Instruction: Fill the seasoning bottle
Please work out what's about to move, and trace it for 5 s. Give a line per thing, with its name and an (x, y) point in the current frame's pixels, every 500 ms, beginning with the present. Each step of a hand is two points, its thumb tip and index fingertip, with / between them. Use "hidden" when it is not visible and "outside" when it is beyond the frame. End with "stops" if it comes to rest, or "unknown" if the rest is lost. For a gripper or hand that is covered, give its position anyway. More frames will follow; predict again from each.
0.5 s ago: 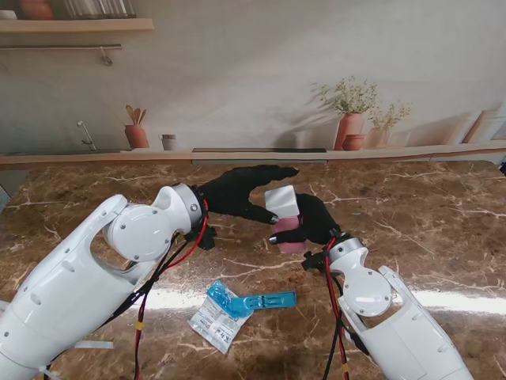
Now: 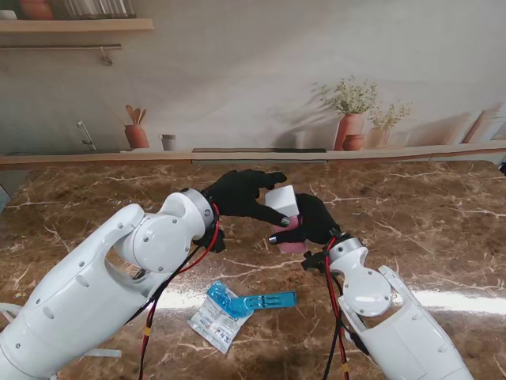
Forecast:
pink seasoning bottle with white cap: (286, 219) (287, 221) (289, 224) (291, 220) (297, 211) (305, 210) (307, 213) stops
left hand: (287, 222)/(285, 178) (283, 220)/(293, 184) (279, 219)/(301, 190) (276, 216)/(302, 182) (266, 213)/(279, 168) (244, 224)/(246, 184) (231, 233)/(230, 198) (230, 232)/(229, 198) stops
right hand: (270, 240)/(278, 200) (272, 241)/(280, 202) (273, 243)/(282, 203) (274, 239)/(279, 203) (279, 228)/(280, 198) (287, 223)/(291, 198) (292, 223)/(296, 200) (293, 223)/(298, 200) (297, 224)/(306, 193) (314, 231)/(325, 191) (319, 237)/(325, 190)

